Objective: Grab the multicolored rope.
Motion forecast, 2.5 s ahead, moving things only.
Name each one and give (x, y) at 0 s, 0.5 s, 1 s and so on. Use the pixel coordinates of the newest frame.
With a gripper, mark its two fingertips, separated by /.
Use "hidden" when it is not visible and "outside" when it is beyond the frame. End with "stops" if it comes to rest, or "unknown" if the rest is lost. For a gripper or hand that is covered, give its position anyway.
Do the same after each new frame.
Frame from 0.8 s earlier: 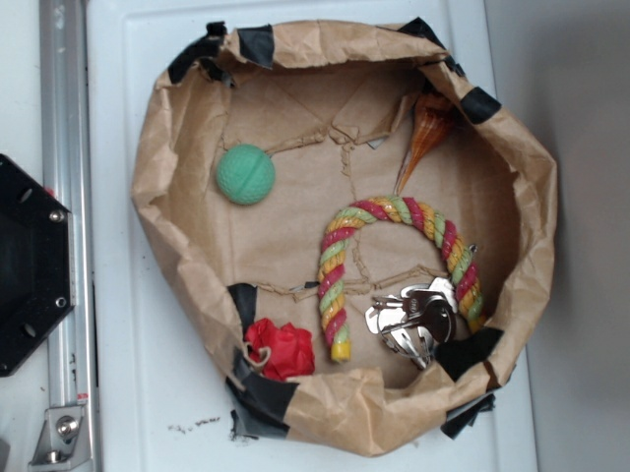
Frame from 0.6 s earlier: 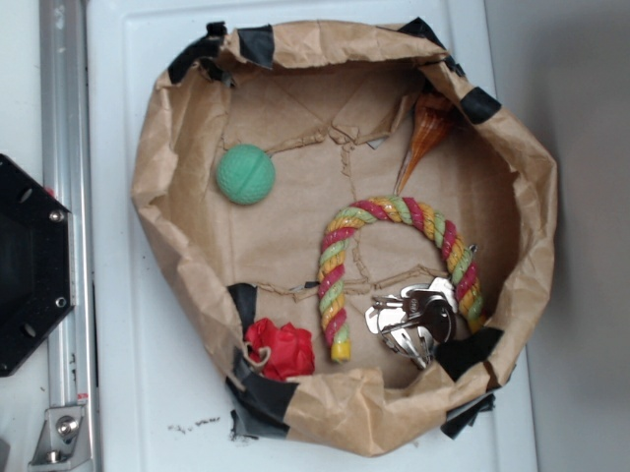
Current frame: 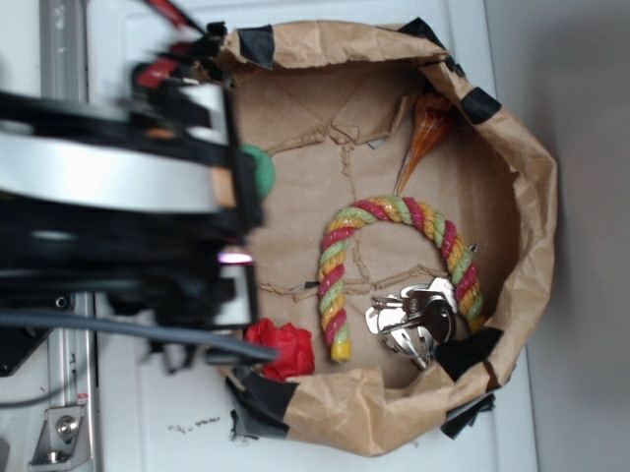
multicolored rope: (395, 260) (394, 259) (388, 254) (382, 249) (355, 239) (330, 230)
robot's right gripper: (201, 149)/(217, 281) (410, 160)/(405, 258) (454, 163)/(440, 247) (432, 197)/(423, 246) (335, 202)/(344, 240) (327, 165)/(351, 209)

